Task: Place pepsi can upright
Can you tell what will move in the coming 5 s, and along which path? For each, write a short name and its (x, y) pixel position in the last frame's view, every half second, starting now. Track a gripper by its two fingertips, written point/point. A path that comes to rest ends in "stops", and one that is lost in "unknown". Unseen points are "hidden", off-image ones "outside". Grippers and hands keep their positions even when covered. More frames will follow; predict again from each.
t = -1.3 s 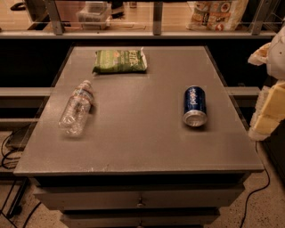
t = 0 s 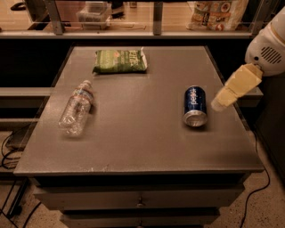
blue pepsi can: (195, 106) (195, 106) (195, 106) (195, 106) (195, 106) (195, 106) (196, 106) (198, 95) (197, 85) (190, 86) (184, 88)
robot gripper with yellow fingers: (216, 106)/(240, 80) (211, 104)/(241, 81) (201, 104)/(234, 83) (187, 102)/(226, 87) (174, 100)/(219, 90) (172, 102)/(210, 95) (181, 103)/(203, 97) (182, 91)/(200, 84) (180, 81)/(194, 73) (173, 85)/(184, 72) (167, 89)/(175, 70)

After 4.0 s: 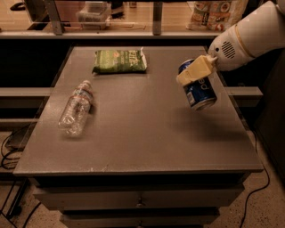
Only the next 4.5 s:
blue pepsi can: (197, 85) (190, 86) (184, 88) (177, 90) (173, 92) (168, 93) (166, 97) (165, 102) (163, 110) (161, 115)
robot gripper with yellow fingers: (180, 81)/(194, 73) (173, 85)/(184, 72) (167, 89)/(175, 70) (161, 93)/(167, 69) (158, 97)/(162, 69) (155, 101)/(158, 69) (154, 104)/(157, 72) (154, 108)/(158, 77) (152, 117)/(158, 85) (151, 123)/(157, 90)

